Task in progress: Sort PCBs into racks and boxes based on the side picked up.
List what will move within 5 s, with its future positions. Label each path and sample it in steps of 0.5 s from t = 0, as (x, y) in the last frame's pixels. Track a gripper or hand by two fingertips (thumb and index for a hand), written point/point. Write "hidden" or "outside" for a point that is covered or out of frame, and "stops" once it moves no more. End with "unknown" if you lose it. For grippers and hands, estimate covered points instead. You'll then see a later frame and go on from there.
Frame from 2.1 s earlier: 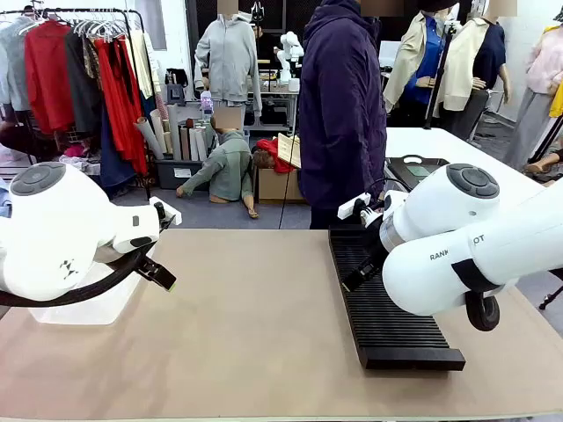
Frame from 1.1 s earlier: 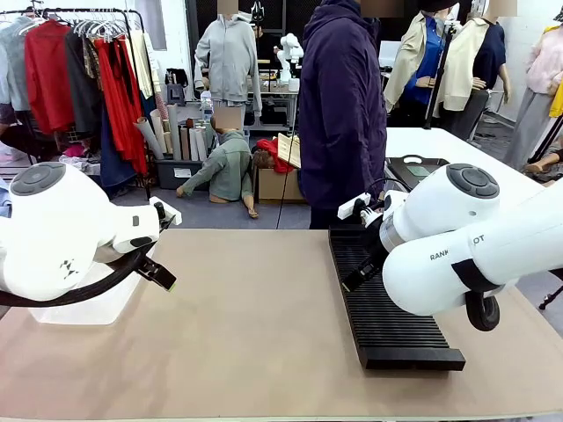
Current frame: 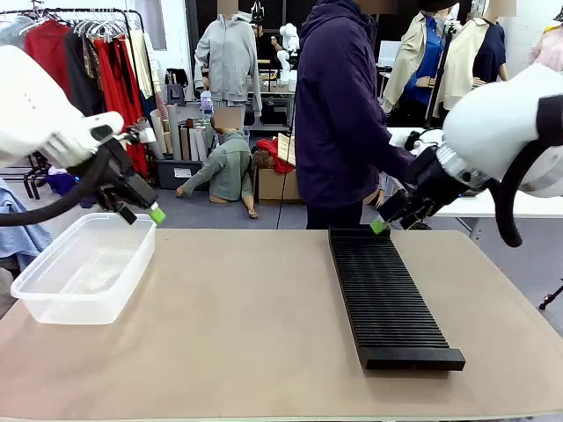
black tray: (427, 176) (417, 169) (359, 167) (292, 183) (265, 200) (264, 211) (261, 214) (254, 214) stops
green circuit board: hidden hidden (342, 174) (264, 187) (238, 202) (243, 206) (250, 196) (252, 196) (248, 197) (242, 198) (245, 205)
green circuit board: hidden (419, 169) (367, 166) (311, 184) (289, 200) (289, 210) (285, 212) (277, 211) stops
hand on the left: outside (409, 172)/(405, 181) (309, 168)/(303, 177) (237, 172)/(229, 180) (235, 183)/(216, 188) (249, 196)/(228, 198) (248, 185)/(238, 187) (254, 180)/(258, 176) (248, 180)/(254, 175) (243, 182)/(249, 177) (246, 187)/(253, 181)
hand on the right: outside (407, 143)/(400, 149) (397, 151)/(389, 160) (352, 173)/(349, 185) (330, 191)/(328, 204) (329, 201)/(327, 215) (323, 201)/(324, 215) (314, 198)/(315, 213) (312, 197)/(313, 211) (312, 198)/(314, 212) (315, 200)/(315, 214)
robot's left gripper: (161, 218)/(136, 220) (122, 167)/(111, 186) (73, 180)/(69, 202) (62, 188)/(67, 209) (64, 189)/(68, 210) (64, 189)/(68, 210) (64, 189)/(68, 210) (64, 189)/(68, 210) (64, 189)/(68, 210) (87, 190)/(89, 212) (141, 196)/(145, 222)
robot's right gripper: (402, 227)/(375, 228) (420, 222)/(414, 206) (456, 218)/(467, 195) (455, 207)/(468, 183) stops

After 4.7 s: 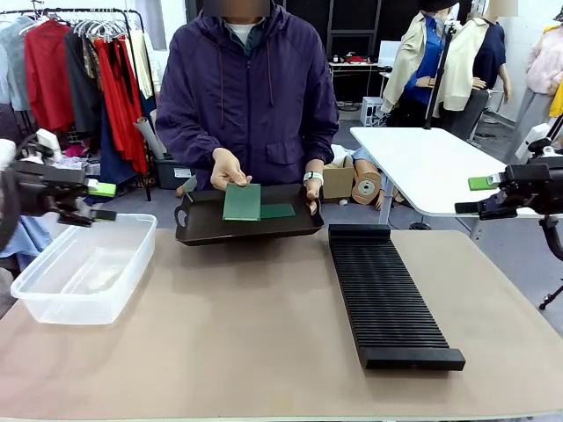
black tray: (249, 215) (252, 215) (257, 212) (259, 214) stops
green circuit board: (242, 201) (246, 207) (243, 204) (243, 209) (247, 215) stops
green circuit board: (274, 211) (278, 212) (281, 210) (284, 211) stops
hand on the left: (243, 185)/(250, 179) (248, 188)/(255, 183) (245, 187)/(252, 182) (245, 191)/(252, 185) (247, 195)/(253, 189) (247, 198)/(253, 191) (247, 196)/(253, 190) (246, 197)/(252, 189) (246, 196)/(252, 190) (209, 191)/(202, 198) (206, 192)/(200, 199)
hand on the right: (311, 199)/(313, 213) (318, 200)/(317, 215) (321, 199)/(320, 214) (323, 201)/(323, 215) stops
robot's left gripper: (114, 192)/(116, 216) (157, 199)/(162, 227) (191, 194)/(195, 223) (220, 198)/(223, 225) (241, 197)/(243, 222) (247, 203)/(248, 219) (249, 211)/(250, 214) stops

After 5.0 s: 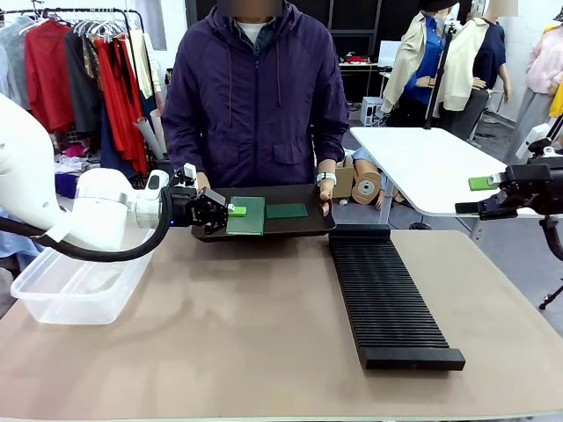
green circuit board: (245, 215) (245, 215) (232, 208) (191, 201) (138, 201) (109, 208) (96, 222) (97, 250) (103, 262) (108, 266) (106, 275)
hand on the left: (206, 192)/(200, 199) (202, 193)/(196, 199) (205, 191)/(199, 198) (205, 198)/(195, 199) (207, 200)/(196, 200) (205, 200)/(195, 200) (199, 202)/(189, 200) (199, 202)/(189, 200) (201, 203)/(190, 201) (203, 205)/(190, 202) (206, 207)/(193, 203)
hand on the right: (325, 199)/(325, 214) (322, 201)/(322, 215) (323, 199)/(324, 213) (327, 199)/(326, 213) (331, 200)/(329, 214) (329, 199)/(327, 214) (324, 199)/(323, 213) (324, 199)/(323, 213) (323, 200)/(323, 214) (318, 199)/(322, 211) (305, 192)/(316, 198)
robot's left gripper: (249, 214)/(249, 214) (249, 214)/(249, 214) (245, 214)/(245, 214) (199, 195)/(198, 196) (145, 197)/(145, 198) (105, 204)/(105, 204) (100, 220)/(99, 220) (101, 248)/(100, 248) (106, 262)/(105, 262) (113, 261)/(110, 262) (120, 254)/(101, 259)

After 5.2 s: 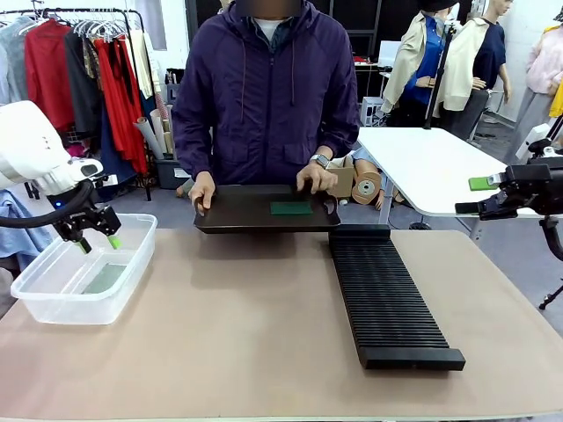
black tray: (267, 208) (264, 210) (259, 211) (258, 212) (258, 212) (258, 213) (257, 213) (255, 210) (254, 207) (248, 205) (247, 208)
green circuit board: (291, 207) (289, 210) (284, 213) (286, 208) (286, 209) (284, 208) (285, 203) (286, 193) (280, 184) (278, 191) (276, 196)
hand on the left: (207, 207)/(194, 204) (205, 207)/(192, 203) (203, 205)/(190, 200) (202, 206)/(190, 200) (202, 207)/(190, 202) (202, 207)/(189, 203) (199, 208)/(186, 203) (197, 207)/(185, 202) (196, 205)/(183, 201) (192, 203)/(178, 199) (190, 207)/(177, 202)
hand on the right: (299, 189)/(313, 193) (279, 199)/(311, 212) (273, 203)/(307, 216) (281, 202)/(304, 210) (285, 201)/(298, 203) (286, 197)/(292, 200) (285, 191)/(291, 195) (284, 183)/(291, 186) (276, 174)/(282, 177) (272, 181)/(280, 184) (271, 185)/(279, 188)
robot's left gripper: (117, 250)/(92, 254) (113, 238)/(81, 240) (114, 238)/(82, 240) (114, 240)/(82, 242) (124, 226)/(94, 237) (127, 190)/(112, 218) (125, 171)/(123, 205) stops

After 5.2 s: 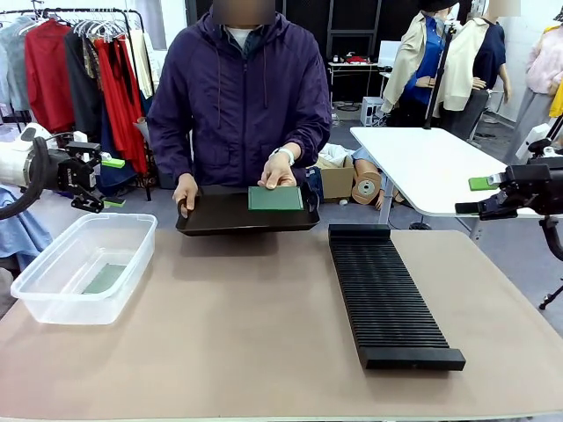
green circuit board: (275, 198) (278, 199) (287, 202) (297, 205) (304, 209) (307, 211) stops
hand on the right: (270, 187)/(279, 190) (273, 188)/(281, 191) (282, 191)/(290, 193) (292, 194)/(300, 196) (298, 197)/(305, 198) stops
robot's right gripper: (456, 210)/(469, 186) (421, 210)/(431, 185) (390, 223)/(395, 198) (364, 227)/(367, 201) (351, 229)/(354, 202) (338, 225)/(344, 197) (326, 224)/(331, 198) (321, 218)/(325, 192) (314, 212)/(316, 198) (312, 206)/(313, 205) (313, 207)/(313, 206)

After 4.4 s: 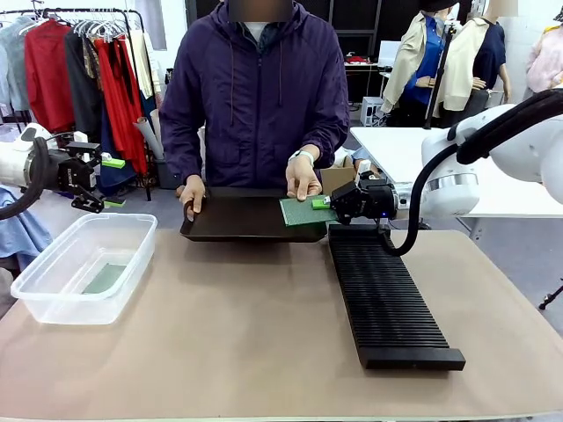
black tray: (253, 215) (252, 216) (249, 216) (246, 216) (245, 214) (242, 217) (242, 214) (246, 214) (250, 214) stops
hand on the left: (197, 211)/(184, 205) (195, 212)/(182, 206) (192, 213)/(180, 207) (189, 214)/(176, 207) (186, 211)/(173, 206) (185, 215)/(172, 210) (185, 212)/(172, 206) (190, 210)/(176, 204) (195, 209)/(182, 204) stops
hand on the right: (301, 199)/(309, 200) (301, 199)/(309, 199) (301, 198)/(309, 198) (300, 193)/(308, 196) (305, 195)/(311, 200) (307, 198)/(311, 203) (308, 197)/(312, 203) (311, 197)/(315, 203) (314, 197)/(318, 203) stops

